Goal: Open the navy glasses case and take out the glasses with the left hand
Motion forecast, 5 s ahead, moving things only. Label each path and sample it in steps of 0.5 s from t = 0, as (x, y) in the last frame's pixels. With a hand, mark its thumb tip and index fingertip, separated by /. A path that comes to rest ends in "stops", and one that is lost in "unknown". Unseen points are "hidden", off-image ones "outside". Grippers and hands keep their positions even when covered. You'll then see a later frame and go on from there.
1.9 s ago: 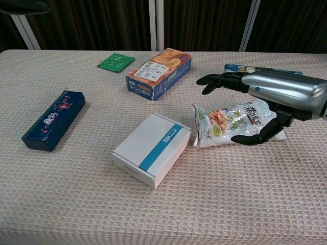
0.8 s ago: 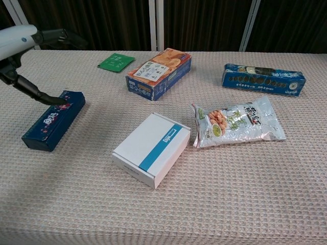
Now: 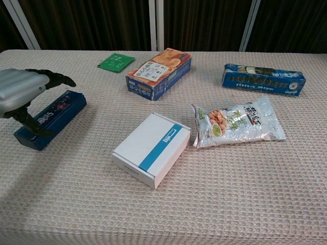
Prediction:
navy glasses case: (51, 120) (46, 111) (50, 108) (50, 107) (49, 107) (48, 106) (51, 99) (53, 101) (55, 101) (71, 102) (92, 104)
left robot hand: (54, 134)/(76, 86) (28, 119)/(46, 75) (47, 119)/(66, 86) (47, 112)/(63, 93) (46, 109)/(61, 96) (48, 95)/(58, 93) (51, 77)/(68, 68) (31, 64)/(42, 54) outside (36, 88)/(37, 96) (79, 73)/(86, 81)

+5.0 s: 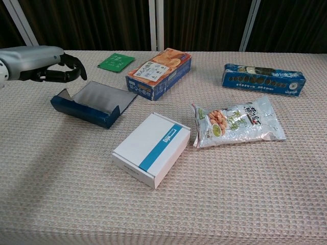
navy glasses case: (92, 104) (92, 104) (92, 106) (72, 111) (57, 110) (48, 110) (50, 114) (54, 123) stops
wire-rimmed glasses: hidden hidden (88, 110) (60, 112) (44, 108) (35, 105) (40, 107) (54, 110) stops
left robot hand: (78, 72)/(85, 80) (100, 94)/(101, 103) (94, 108)/(94, 114) (57, 108)/(54, 114) (42, 83)/(41, 91) (35, 69)/(34, 81) (54, 75)/(53, 87) (60, 76)/(62, 90) (49, 98)/(53, 94) (47, 104)/(52, 97) (48, 103)/(54, 98)

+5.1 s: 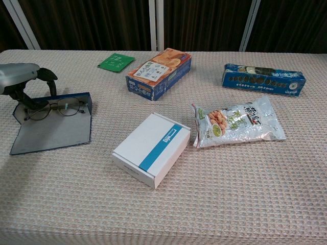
navy glasses case: (54, 122) (51, 117) (56, 97) (66, 93) (70, 93) (72, 97) stops
wire-rimmed glasses: (54, 109) (56, 102) (68, 85) (73, 90) (67, 120) (68, 120) (68, 120) (68, 120) (68, 120) (69, 121) (69, 118)
left robot hand: (48, 102)/(54, 98) (50, 93)/(56, 91) (59, 73)/(65, 69) (67, 71)/(73, 66) (64, 72)/(71, 66) (56, 76)/(65, 64) (53, 110)/(64, 102) (66, 116)/(74, 110) (68, 118)/(71, 114) (68, 119)/(69, 117) (67, 115)/(68, 113)

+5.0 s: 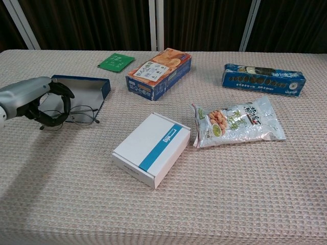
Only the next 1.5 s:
wire-rimmed glasses: (69, 118) (73, 128) (54, 140) (68, 146)
left robot hand: (67, 115)/(67, 112) (68, 126)/(70, 123) (50, 136)/(53, 131) (62, 140)/(83, 103)

